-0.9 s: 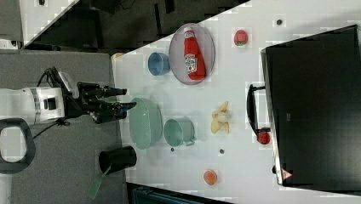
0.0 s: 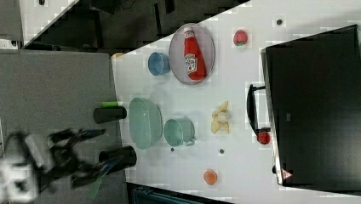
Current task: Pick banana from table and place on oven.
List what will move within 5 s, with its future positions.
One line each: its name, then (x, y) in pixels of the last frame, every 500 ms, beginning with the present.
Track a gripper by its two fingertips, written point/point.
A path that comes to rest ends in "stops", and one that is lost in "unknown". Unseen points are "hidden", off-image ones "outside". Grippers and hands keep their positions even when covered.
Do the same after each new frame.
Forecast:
peeled plush banana: (221, 118) (221, 118) (221, 118) (221, 118) (221, 118) (212, 121) (201, 124) (170, 120) (112, 110) (199, 125) (287, 140)
black robot gripper: (105, 131)/(122, 157) (143, 121)/(159, 144) (181, 111)/(195, 131) (205, 108)/(219, 125) (213, 113)/(226, 129) (206, 118)/(216, 129) (196, 123)/(203, 130) (165, 123)/(171, 127) (107, 114)/(113, 118) (189, 130)/(195, 134) (271, 145)/(277, 151)

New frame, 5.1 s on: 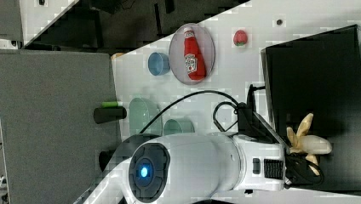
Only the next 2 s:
peeled plush banana: (308, 144) (304, 135) stops
black robot gripper: (291, 149)/(297, 154) (267, 114)/(291, 151) (200, 111)/(220, 140) (132, 117)/(149, 139) (86, 134)/(100, 156)

